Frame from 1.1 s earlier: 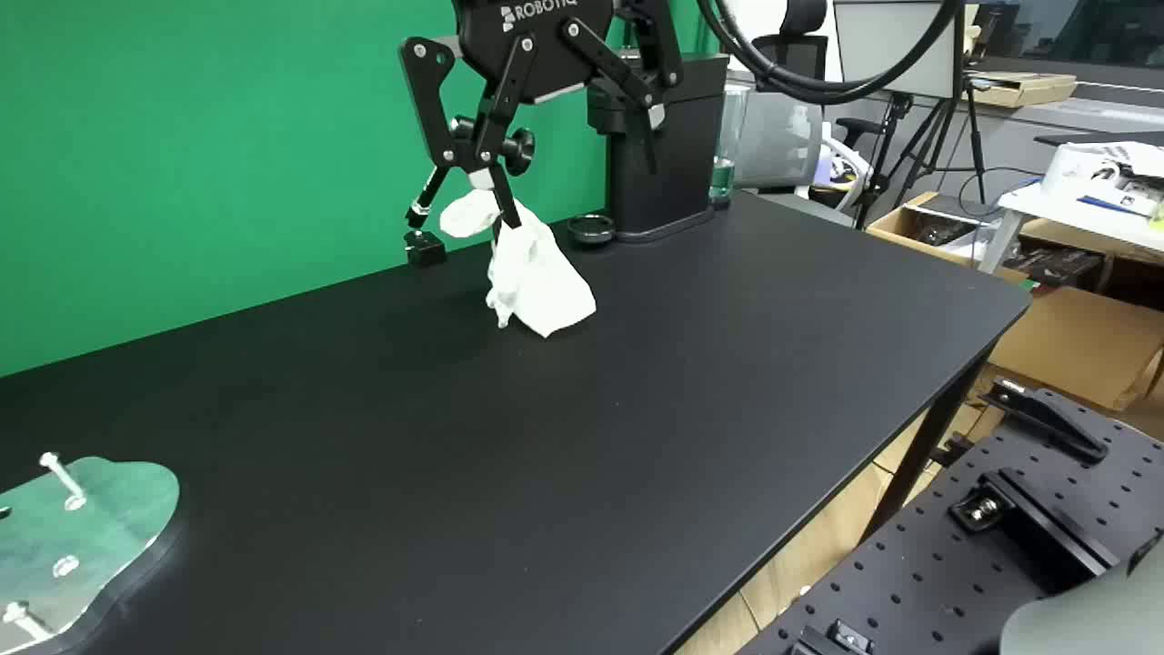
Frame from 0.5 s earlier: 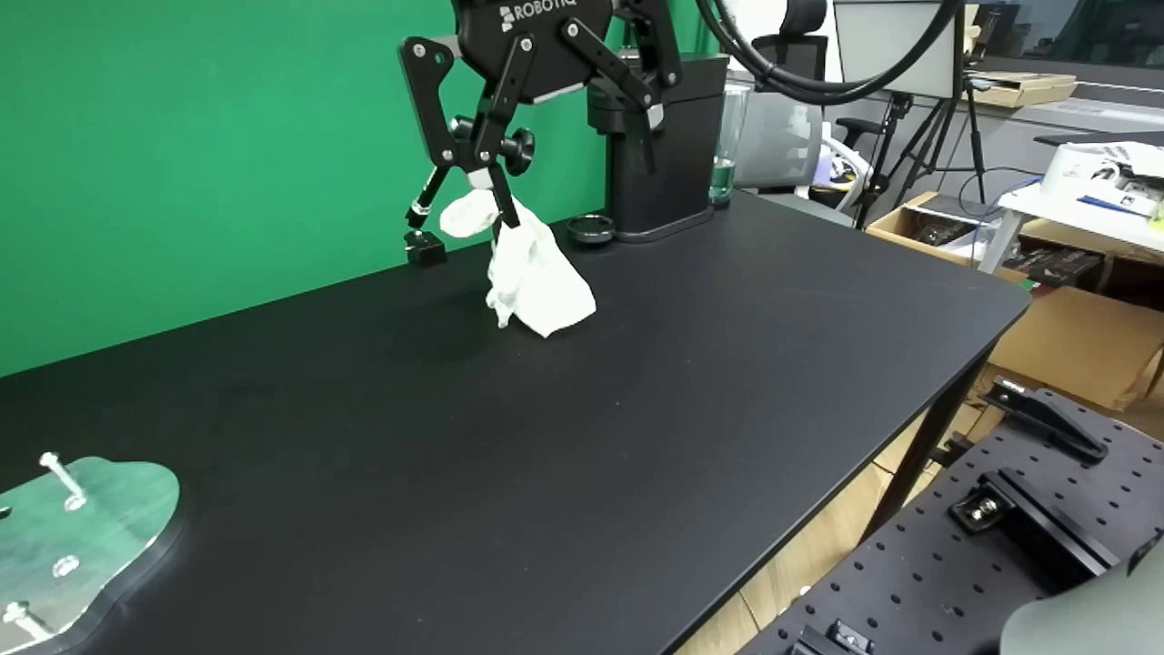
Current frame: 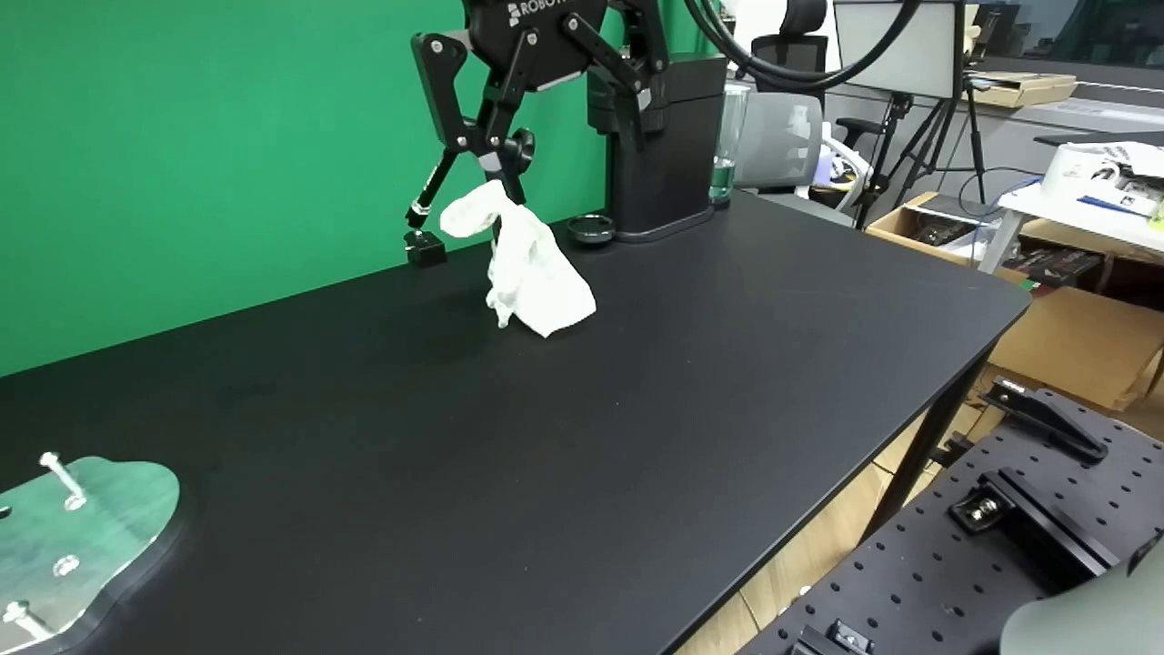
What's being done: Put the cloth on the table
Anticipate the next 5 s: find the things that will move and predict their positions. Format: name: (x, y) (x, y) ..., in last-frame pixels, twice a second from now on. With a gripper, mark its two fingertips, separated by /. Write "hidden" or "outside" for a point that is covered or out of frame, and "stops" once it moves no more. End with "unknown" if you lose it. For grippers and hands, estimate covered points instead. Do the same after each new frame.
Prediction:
white cloth: (526, 264) (526, 264) (526, 264) (526, 264) (526, 264) (526, 264) (527, 264) (528, 267) (524, 272) (520, 277) (526, 290)
black two-finger gripper: (518, 200)/(638, 155) (515, 146)/(611, 124) (506, 140)/(594, 131) (503, 156)/(588, 149) (488, 171)/(572, 163) (476, 185)/(550, 176) (475, 195)/(527, 189) (493, 195)/(508, 193) (505, 185)/(518, 183) (517, 175)/(529, 173) (532, 176)/(545, 173)

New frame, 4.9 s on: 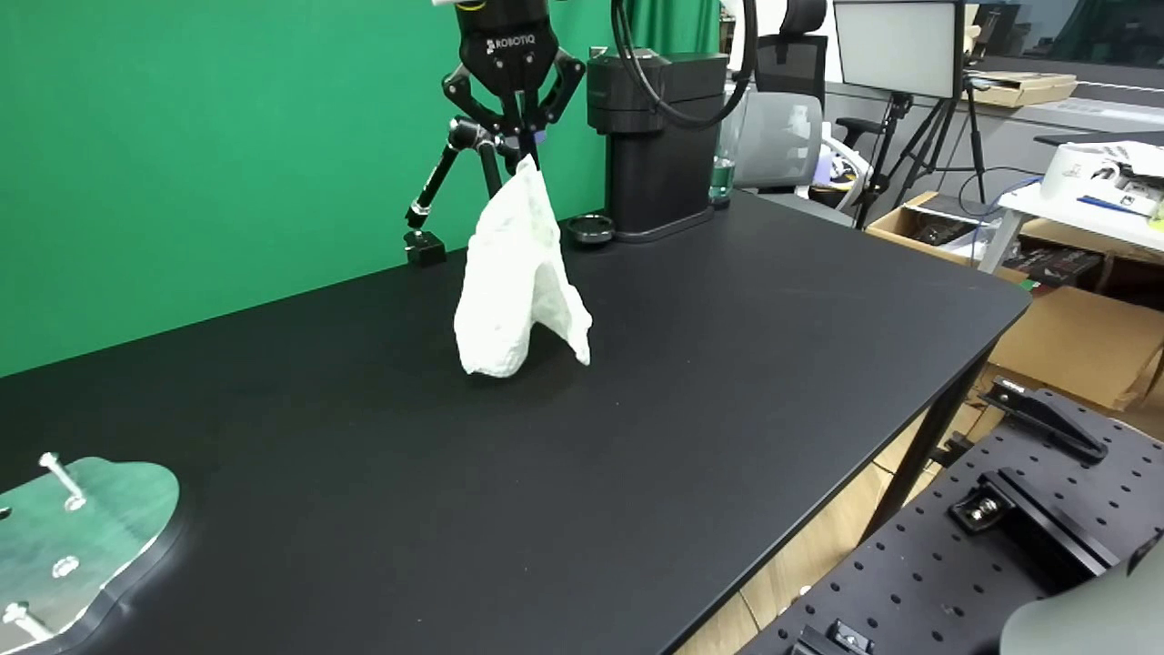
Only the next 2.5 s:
white cloth: (516, 280) (551, 318) (580, 353) (582, 369) stops
black two-finger gripper: (526, 167)/(536, 166) (549, 199)/(567, 194) (567, 228)/(596, 219) (549, 249)/(617, 222) (554, 266)/(622, 224) (578, 271)/(635, 222)

